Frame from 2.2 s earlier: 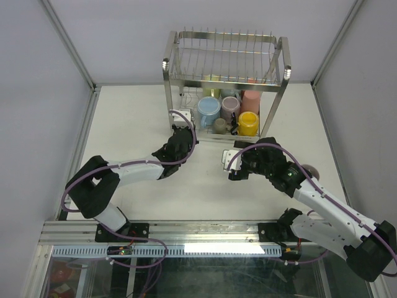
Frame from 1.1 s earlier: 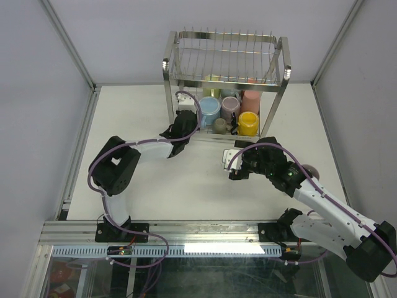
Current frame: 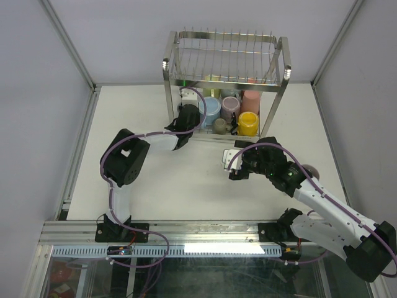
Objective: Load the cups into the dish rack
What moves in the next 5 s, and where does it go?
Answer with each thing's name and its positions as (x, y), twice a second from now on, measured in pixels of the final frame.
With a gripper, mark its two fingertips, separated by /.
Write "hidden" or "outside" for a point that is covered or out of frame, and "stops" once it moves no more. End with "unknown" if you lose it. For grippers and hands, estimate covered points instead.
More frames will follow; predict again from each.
small blue-grey cup: hidden hidden (194, 103) (192, 107) (189, 112) (197, 135) (207, 158) (214, 166) (215, 170) stops
robot's left gripper: (193, 113)/(197, 113) (194, 113)/(195, 113) (196, 113)/(197, 113) (201, 116)/(201, 116) (194, 121)/(194, 121) (192, 132)/(193, 132) (209, 168)/(209, 169) (218, 185)/(218, 185) (215, 180)/(216, 181) (210, 174)/(212, 177) (196, 167)/(205, 173)
robot's right gripper: (230, 167)/(234, 147) (230, 167)/(234, 147) (230, 167)/(234, 147) (230, 167)/(234, 147) (230, 167)/(234, 147) (229, 170)/(232, 150) (227, 180)/(224, 158) (230, 188)/(224, 166) (230, 187)/(224, 165) (229, 187)/(223, 165) (231, 181)/(228, 158)

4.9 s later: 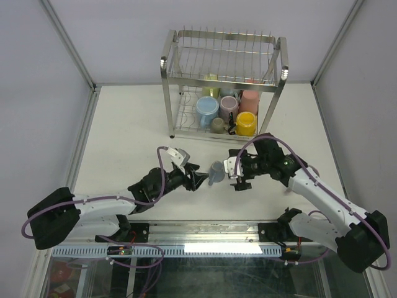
small blue-grey cup: (216, 171) (216, 171) (217, 172) (213, 166) (190, 133) (189, 120) (188, 108) (187, 103) (187, 101) hidden (187, 102)
robot's left gripper: (200, 166)/(208, 173) (203, 173)/(214, 180) (210, 178)/(213, 179) (206, 171)/(208, 172) (184, 140)/(186, 140) (189, 125)/(191, 125) (185, 119)/(187, 119) (186, 114)/(188, 114) (188, 110)/(190, 110) (186, 108)/(192, 108) (184, 110)/(192, 110)
robot's right gripper: (230, 184)/(226, 161) (234, 174)/(235, 152) stops

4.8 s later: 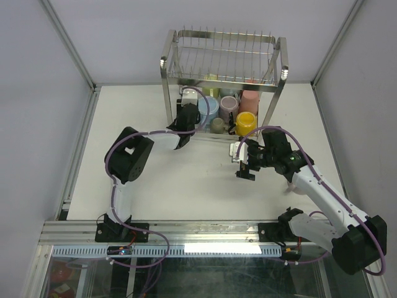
large lilac mug: (303, 179) (303, 179) (303, 179) (303, 179) (303, 179) (303, 179) (296, 177) (270, 171) (251, 160) (248, 151) (245, 143)
robot's left gripper: (184, 108)/(191, 108) (188, 118)/(195, 119) (191, 136)/(198, 141) (180, 148)/(194, 159) (180, 147)/(193, 158) (181, 148)/(193, 158) (181, 148)/(193, 158) (189, 152)/(197, 161) (210, 174)/(211, 170) (231, 174)/(230, 169) (245, 167)/(243, 163)
robot's right gripper: (235, 173)/(237, 151) (235, 176)/(236, 154) (236, 172)/(236, 150) (270, 167)/(281, 149) (315, 167)/(334, 156) (314, 169)/(326, 163) (311, 171)/(311, 171) (270, 162)/(271, 162) (254, 148)/(254, 148) (252, 135)/(253, 134) (249, 129)/(249, 128)

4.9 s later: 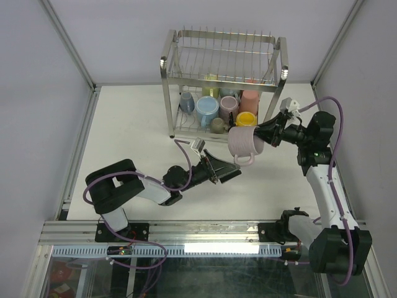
large lilac mug: (245, 143) (243, 144) (242, 144) (219, 145) (194, 140) (188, 133) (187, 125) (186, 119) (185, 113) (185, 110) (185, 109)
robot's left gripper: (241, 171)/(240, 166) (251, 160)/(250, 156) (248, 158)/(248, 157) (223, 159)/(223, 158) (196, 154)/(197, 154) (187, 143)/(190, 143) (187, 141)/(190, 141) (187, 132)/(190, 132) (188, 127)/(191, 127) (186, 123)/(188, 122) (186, 123)/(189, 123)
robot's right gripper: (250, 129)/(250, 129) (248, 129)/(249, 128) (248, 131)/(249, 128) (246, 146)/(252, 126) (249, 158)/(254, 137) (248, 163)/(253, 143) stops

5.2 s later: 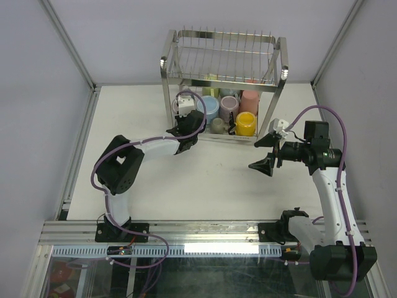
robot's left gripper: (186, 123)/(189, 122) (187, 125)/(190, 125) (187, 125)/(190, 125) (188, 125)/(191, 124) (188, 124)/(196, 124) (185, 122)/(200, 122) (182, 139)/(200, 145) (153, 110)/(168, 114) (121, 68)/(142, 75) (117, 65)/(139, 72) (122, 70)/(142, 76)
robot's right gripper: (249, 165)/(254, 145) (249, 165)/(254, 145) (249, 165)/(254, 145) (249, 165)/(254, 145) (249, 165)/(254, 145) (249, 165)/(254, 145) (251, 159)/(259, 140) (284, 110)/(309, 105) (295, 70)/(325, 63) (293, 64)/(320, 59) (290, 67)/(315, 60)

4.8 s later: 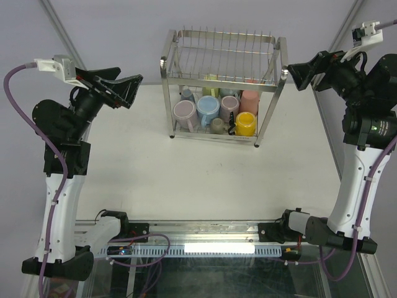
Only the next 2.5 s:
robot's left gripper: (120, 68)/(141, 75) (122, 72)/(142, 80) (124, 73)/(143, 82) (128, 74)/(146, 83) stops

